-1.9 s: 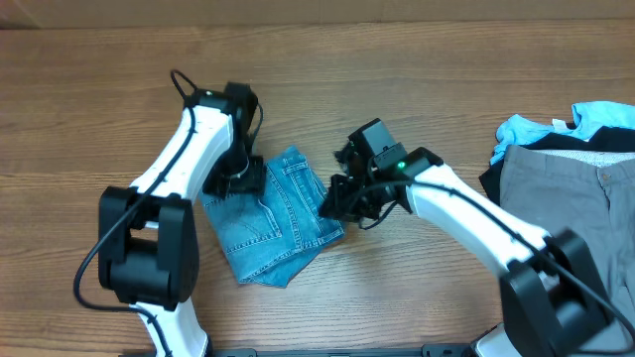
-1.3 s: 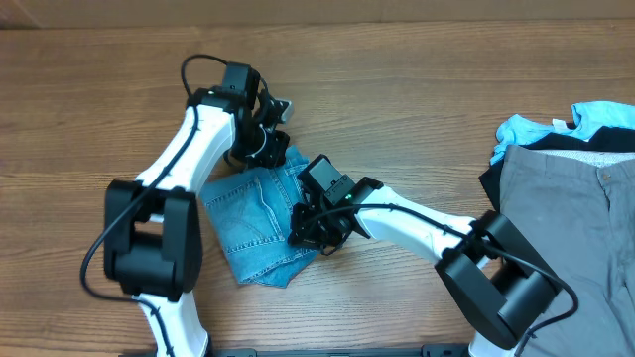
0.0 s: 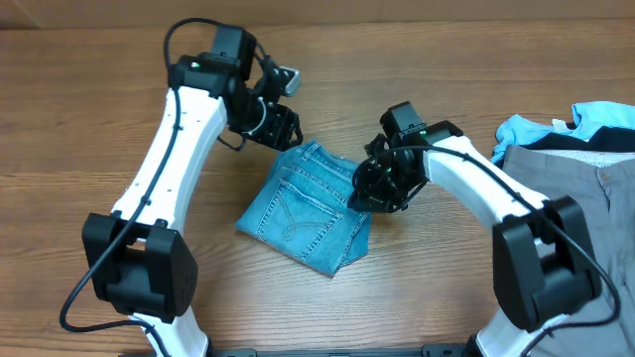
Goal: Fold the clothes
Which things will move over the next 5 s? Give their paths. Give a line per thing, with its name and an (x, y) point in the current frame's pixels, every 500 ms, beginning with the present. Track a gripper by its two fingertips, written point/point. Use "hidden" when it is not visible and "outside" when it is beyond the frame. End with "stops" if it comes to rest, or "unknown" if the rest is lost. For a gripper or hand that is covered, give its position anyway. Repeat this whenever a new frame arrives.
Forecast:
folded blue denim shorts: (310, 208) (310, 208) (311, 208) (312, 208) (312, 208) (313, 208) (339, 204) (340, 205) (339, 209) (333, 215) (333, 218)
robot's left gripper: (280, 132)/(301, 139) (299, 173)/(301, 173) (292, 174)/(293, 174) (247, 148)/(264, 149) (246, 170)/(268, 171) (230, 172)/(272, 175) (254, 179)/(291, 183) (281, 186)/(310, 192) (296, 216)/(296, 216) (284, 220)/(284, 220) (245, 215)/(280, 218)
robot's right gripper: (348, 206)/(353, 208) (340, 216)/(345, 218) (357, 235)/(359, 236) (362, 217)/(367, 219) (347, 188)/(355, 191) (364, 229)/(364, 229) (388, 209)/(389, 209) (380, 195)/(390, 198) (373, 198)/(386, 202) (371, 222)/(371, 223) (373, 225)/(375, 226)

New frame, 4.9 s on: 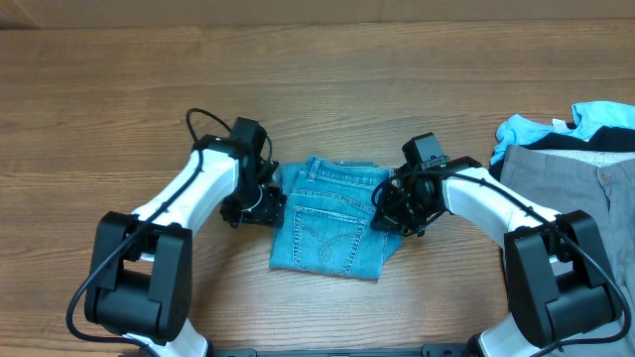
folded blue denim shorts: (333, 218) (333, 218) (334, 218) (339, 221) (334, 212) (284, 156) (227, 122) (161, 121) (139, 119) (129, 117) (127, 114)
robot's left gripper: (249, 220)/(279, 223) (256, 205)/(293, 210) (285, 212)/(307, 210) (288, 214)/(308, 212) (312, 223)/(314, 223) (282, 196)/(285, 195) (183, 117)/(186, 116) (131, 147)/(133, 144) (116, 144)/(120, 126) (127, 172)/(140, 137) (119, 118)/(119, 118)
robot's right gripper: (373, 227)/(374, 227) (365, 218)/(368, 220) (356, 224)/(358, 225) (356, 224)/(358, 225) (359, 227)/(359, 227) (373, 196)/(373, 196) (377, 190)/(377, 190) (378, 193)/(378, 194) (378, 193)/(379, 193) (379, 195)/(379, 195) (376, 189)/(378, 190)

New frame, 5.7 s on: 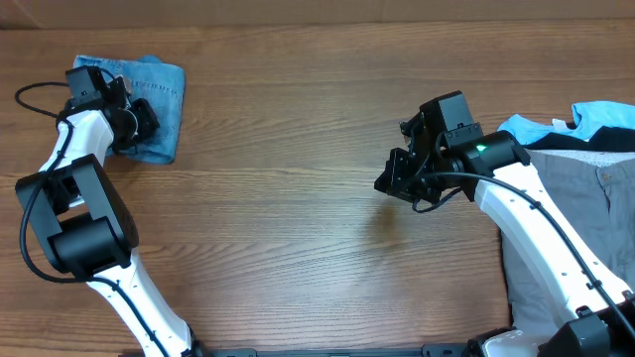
robot's left gripper: (155, 124)/(155, 124) (137, 132)/(151, 123) (103, 134)/(109, 131) (99, 139)/(117, 128) (85, 130)/(149, 123) (109, 232)/(179, 224) (109, 228)/(178, 218) stops
robot's right gripper: (376, 187)/(378, 188) (376, 188)/(378, 188) (376, 188)/(378, 188) (374, 179)/(374, 179) (402, 126)/(408, 126) (431, 169)/(485, 158) (430, 183)/(484, 174) (447, 166)/(507, 159) (475, 194)/(536, 191) (452, 210)/(501, 210) (444, 208)/(492, 204)

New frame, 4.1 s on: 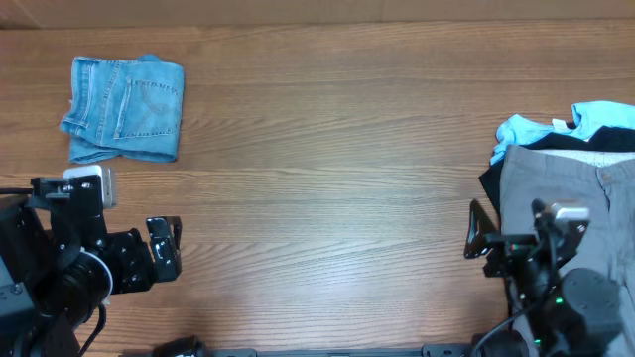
robot's left gripper: (109, 228)/(178, 218) (109, 228)/(178, 218) (109, 228)/(178, 218) (110, 228)/(179, 218) (112, 191)/(186, 194) (144, 191)/(210, 200) (175, 202)/(231, 213) (184, 205)/(236, 215) stops
robot's right gripper: (471, 204)/(530, 203) (448, 210)/(497, 208) (444, 208)/(492, 204) stops

